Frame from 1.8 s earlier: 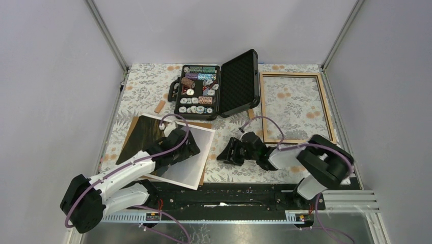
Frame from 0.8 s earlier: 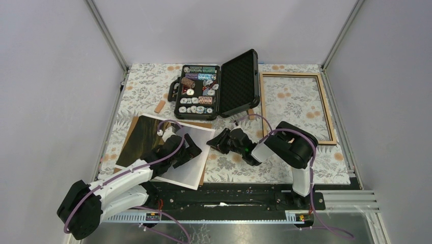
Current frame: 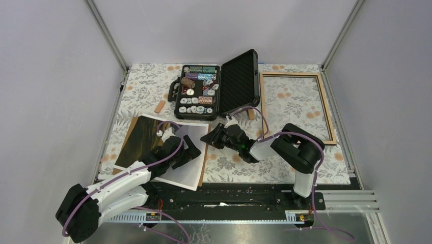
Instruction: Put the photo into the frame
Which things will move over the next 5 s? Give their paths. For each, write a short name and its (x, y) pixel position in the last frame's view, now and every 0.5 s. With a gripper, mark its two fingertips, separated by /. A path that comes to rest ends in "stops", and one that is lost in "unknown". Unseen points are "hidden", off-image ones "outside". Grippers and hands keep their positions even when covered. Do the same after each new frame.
landscape photo print: (164, 149) (163, 149) (181, 108) (243, 69) (301, 66) (303, 90) (293, 105) (292, 111) (294, 106) (295, 102) (296, 107)
robot's left gripper: (185, 160)/(199, 152) (183, 157)/(198, 150) (158, 120)/(175, 116) (163, 121)/(183, 120) (165, 124)/(185, 125) (167, 126)/(186, 127) (167, 126)/(186, 128) (167, 126)/(186, 128) (164, 126)/(183, 127) stops
robot's right gripper: (201, 138)/(203, 139) (198, 137)/(198, 137) (202, 97)/(202, 97) (323, 20)/(323, 20) (304, 36)/(304, 36) (292, 83)/(292, 83) (286, 107)/(286, 107) (285, 126)/(285, 126) (282, 122)/(282, 122) (281, 117)/(281, 117) (285, 131)/(283, 114)

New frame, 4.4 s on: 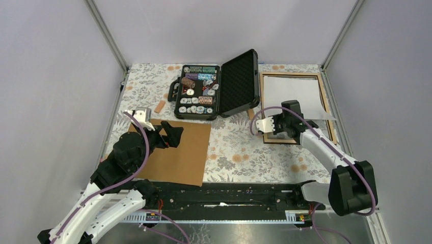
robot's left gripper: (163, 126)/(183, 127) (163, 126)/(182, 128) (162, 126)/(182, 127) (163, 125)/(183, 127) (178, 134)/(197, 132) (148, 133)/(163, 120) (122, 126)/(134, 112) (124, 127)/(137, 116) (129, 125)/(142, 113) (132, 128)/(143, 114) (145, 128)/(152, 114)
robot's right gripper: (281, 117)/(281, 117) (284, 130)/(282, 116) (289, 127)/(307, 114) (281, 115)/(300, 123) (242, 112)/(258, 113) (211, 149)/(224, 152) (205, 146)/(218, 150) (201, 141)/(214, 146) (196, 135)/(209, 140) (201, 140)/(210, 145) (198, 132)/(203, 135)

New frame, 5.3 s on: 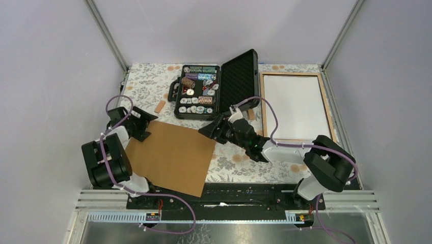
brown backing board: (170, 156) (168, 156) (167, 154) (164, 150) (164, 146) (165, 142) (169, 139) (172, 138) (173, 138) (173, 138) (172, 133)
robot's left gripper: (150, 132)/(156, 117) (131, 120)/(141, 106) (138, 126)/(147, 112) (147, 126)/(153, 111) (152, 125)/(156, 110) (156, 124)/(161, 110) (165, 120)/(169, 106) (165, 119)/(169, 106) (165, 119)/(169, 106) (165, 119)/(169, 106) (164, 112)/(171, 99)
robot's right gripper: (199, 130)/(207, 133) (205, 142)/(218, 148) (201, 138)/(211, 145) (197, 126)/(207, 132) (199, 117)/(204, 122) (201, 119)/(201, 119) (207, 110)/(208, 111) (207, 111)/(218, 114) (206, 133)/(220, 134) (198, 128)/(207, 131) (196, 120)/(196, 120)

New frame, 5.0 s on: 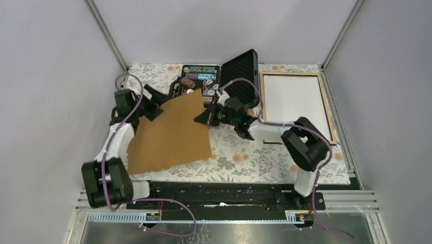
brown backing board: (171, 132) (200, 68) (235, 66) (244, 79) (242, 92) (236, 87) (225, 59) (218, 41) (214, 37) (214, 38) (248, 37)
robot's left gripper: (163, 109)/(171, 97) (150, 78)/(166, 72) (181, 86)/(188, 77) (204, 93)/(198, 72) (220, 95)/(220, 87) (220, 97)/(220, 97) (212, 78)/(212, 78) (203, 65)/(203, 65) (200, 66)/(200, 66) (200, 65)/(200, 65) (201, 72)/(201, 66)
robot's right gripper: (195, 119)/(195, 119) (226, 66)/(226, 66) (268, 60)/(268, 60) (257, 93)/(257, 93) (253, 103)/(253, 103) (254, 123)/(263, 100) (261, 107)/(279, 102) (257, 87)/(266, 92) (245, 72)/(246, 76) (231, 76)/(230, 77) (240, 76)/(240, 76)

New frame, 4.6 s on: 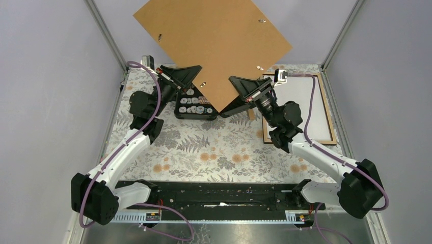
brown backing board: (214, 39) (261, 36) (325, 68) (313, 96) (306, 97) (303, 99) (301, 101) (300, 101) (298, 102) (296, 105) (295, 106)
robot's left gripper: (200, 65)/(200, 65) (199, 73)/(202, 67) (192, 82)/(205, 80) (192, 96)/(209, 100) (192, 100)/(209, 103) stops
robot's right gripper: (231, 76)/(231, 76) (256, 70)/(256, 70) (320, 90)/(320, 90) (303, 114)/(303, 114) (300, 113)/(300, 113) (298, 114)/(298, 114) (296, 117)/(296, 117) (294, 116)/(294, 116) (291, 113)/(290, 125) (280, 122)/(287, 137) (276, 122)/(288, 134)

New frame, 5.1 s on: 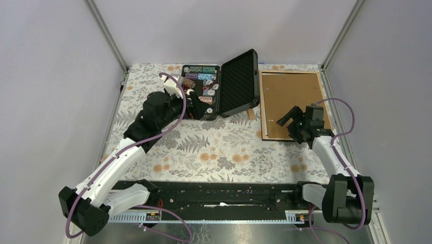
landscape photo print: (294, 106) (294, 106) (294, 106) (294, 106) (294, 106) (294, 106) (294, 106) (294, 110) (294, 119) (294, 125) (294, 125)
brown backing board: (295, 106) (295, 106) (295, 106) (295, 106) (295, 106) (295, 106) (295, 106) (295, 110) (295, 120) (295, 125) (295, 126)
wooden picture frame: (294, 106) (294, 106) (294, 106) (294, 106) (294, 106) (294, 106) (294, 106) (294, 110) (294, 119) (294, 125) (294, 125)
robot's left gripper: (192, 101)/(209, 104) (199, 105)/(216, 109) (234, 135)/(248, 141) (244, 147)/(258, 152) (253, 141)/(266, 145) (253, 141)/(268, 144) (239, 136)/(254, 140) (229, 139)/(244, 143) (228, 142)/(243, 146) (235, 150)/(249, 153) (240, 156)/(253, 158)
robot's right gripper: (277, 122)/(289, 133) (279, 126)/(289, 135) (276, 121)/(285, 130) (271, 120)/(280, 128) (280, 116)/(291, 125) (276, 115)/(287, 122) (260, 125)/(266, 126) (261, 129)/(265, 130) (261, 138)/(264, 138) (255, 148)/(266, 151) (288, 124)/(306, 132)

